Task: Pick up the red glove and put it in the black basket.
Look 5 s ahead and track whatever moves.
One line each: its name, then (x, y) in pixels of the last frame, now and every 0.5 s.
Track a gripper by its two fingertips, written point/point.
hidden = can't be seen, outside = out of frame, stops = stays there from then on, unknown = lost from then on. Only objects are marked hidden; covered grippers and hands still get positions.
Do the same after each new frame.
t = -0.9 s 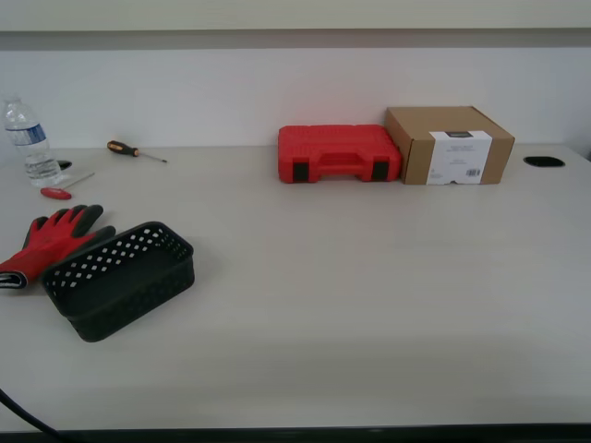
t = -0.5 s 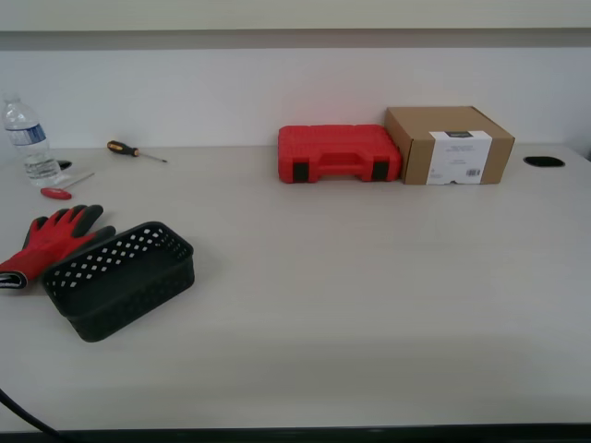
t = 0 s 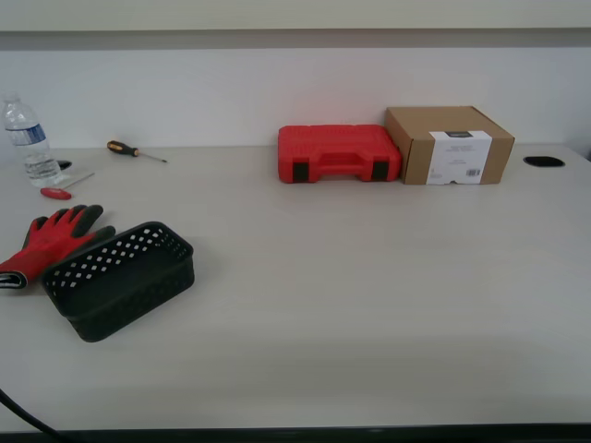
red and black glove: (54, 246) (54, 246) (54, 246) (54, 246) (54, 237) (48, 205) (66, 184) (85, 264) (105, 237) (127, 253) (128, 247)
black plastic basket: (118, 280) (118, 280) (118, 280) (118, 280) (118, 280) (118, 280) (118, 280) (118, 280) (118, 280) (128, 271) (134, 266)
black robot gripper: outside outside (23, 181)/(0, 187) (35, 234)/(0, 242) (42, 243)/(24, 248) (42, 214)/(37, 215) (62, 182)/(56, 185) (80, 268)/(75, 269) (103, 239)/(98, 241) (127, 274)/(122, 276) (139, 265)/(102, 270)

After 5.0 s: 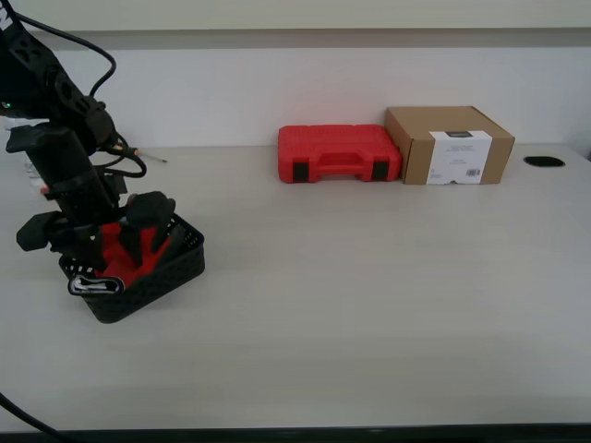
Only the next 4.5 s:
black robot gripper: (139, 265)/(102, 270) (114, 60)/(23, 53) outside outside outside outside outside outside outside outside

